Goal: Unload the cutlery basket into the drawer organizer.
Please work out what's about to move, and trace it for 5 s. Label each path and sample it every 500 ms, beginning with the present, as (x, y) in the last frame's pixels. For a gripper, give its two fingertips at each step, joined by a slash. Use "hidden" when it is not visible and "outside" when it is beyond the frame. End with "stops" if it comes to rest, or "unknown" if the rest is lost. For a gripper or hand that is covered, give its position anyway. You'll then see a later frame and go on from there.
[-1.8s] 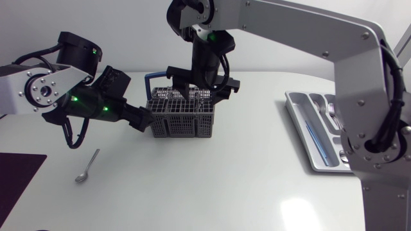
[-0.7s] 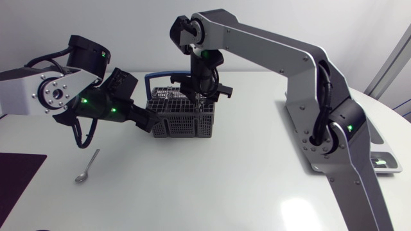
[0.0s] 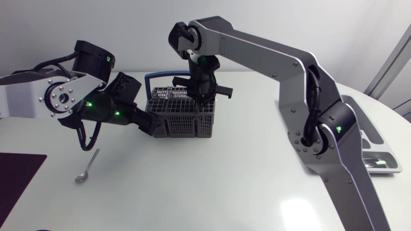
small metal spoon: (198, 112) (198, 112) (198, 107) (199, 101) (201, 94) (205, 87) (224, 87) (285, 113) (344, 135) (380, 145) (379, 151)
robot's left gripper: (144, 117)/(165, 128) (144, 118)/(165, 129) (145, 119)/(166, 131) (146, 120)/(167, 131) (147, 120)/(168, 132) (149, 121)/(169, 132) stops
robot's right gripper: (203, 104)/(206, 105) (203, 104)/(204, 105) (201, 98)/(201, 98) (201, 92)/(201, 92) (203, 85)/(203, 85) (205, 76)/(205, 76) (224, 75)/(224, 75) (285, 103)/(286, 103) (347, 126)/(347, 126) (381, 136)/(381, 136) (380, 145)/(380, 145)

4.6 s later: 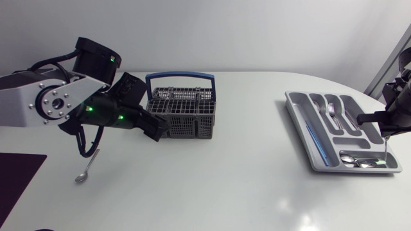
small metal spoon: (386, 147) (377, 152) (369, 158) (363, 161) stops
robot's left gripper: (150, 120)/(172, 133) (150, 119)/(172, 132) (147, 120)/(169, 133) (135, 121)/(158, 134) (115, 120)/(140, 132) (91, 124)/(118, 134) (71, 141)/(96, 147) (77, 154)/(93, 158) (78, 166)/(92, 169) (83, 166)/(93, 168) (86, 170)/(89, 170)
robot's right gripper: (383, 138)/(383, 138) (379, 146)/(379, 146) (351, 162)/(369, 160) (331, 146)/(363, 143) (319, 118)/(354, 119) (308, 133)/(343, 134) (300, 137)/(334, 138) (297, 143)/(331, 142) (297, 147)/(331, 146) (297, 148)/(330, 147) (297, 150)/(331, 149)

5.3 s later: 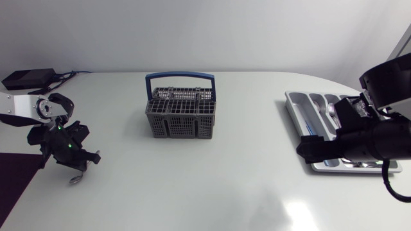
small metal spoon: (84, 170) (118, 172) (151, 173) (182, 176) (204, 183) (215, 190) (222, 192) stops
robot's left gripper: (86, 172)/(87, 173) (104, 161)/(104, 161) (150, 177)/(150, 177) (179, 182)/(179, 182) (197, 190)/(197, 190) (207, 197)/(207, 197) (212, 199)/(212, 199) (217, 201)/(217, 201) (218, 200)/(218, 201) (218, 200)/(218, 201) (216, 198)/(218, 210)
robot's right gripper: (295, 153)/(328, 150) (290, 168)/(319, 161) (281, 170)/(302, 162) (263, 183)/(281, 180) (240, 181)/(254, 168) (242, 191)/(245, 159) (241, 206)/(240, 173) (236, 202)/(235, 180) (235, 197)/(234, 188) (234, 196)/(234, 195) (234, 195)/(234, 195)

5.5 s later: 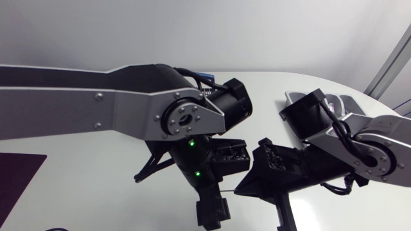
small metal spoon: (225, 191) (241, 189) (284, 182) (322, 167) (350, 159) (365, 157) (374, 158) (371, 159) (368, 160) stops
robot's left gripper: (211, 187)/(217, 223) (206, 174)/(213, 213) (194, 177)/(201, 217) (192, 176)/(199, 217) (193, 176)/(199, 217) (194, 178)/(200, 219) (194, 177)/(201, 218) (195, 178)/(202, 220) (190, 176)/(198, 218) (155, 155)/(167, 190) (122, 143)/(141, 171)
robot's right gripper: (235, 195)/(235, 195) (253, 193)/(253, 193) (295, 188)/(295, 188) (331, 172)/(331, 172) (359, 164)/(359, 164) (375, 164)/(375, 164) (385, 161)/(385, 161) (377, 159)/(376, 156) (380, 163)/(376, 147) (364, 151)/(366, 126) (343, 145)/(355, 120)

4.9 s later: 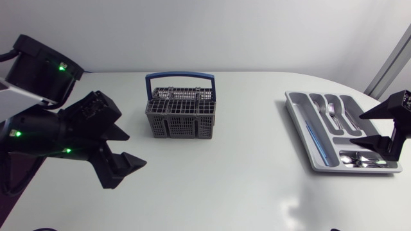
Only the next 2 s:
robot's left gripper: (128, 143)/(146, 171) (103, 144)/(125, 169) (78, 140)/(107, 158) (63, 140)/(97, 152) (56, 143)/(92, 148)
robot's right gripper: (348, 143)/(358, 119) (327, 146)/(347, 125) (331, 142)/(362, 129) (332, 139)/(370, 132) (329, 142)/(367, 138)

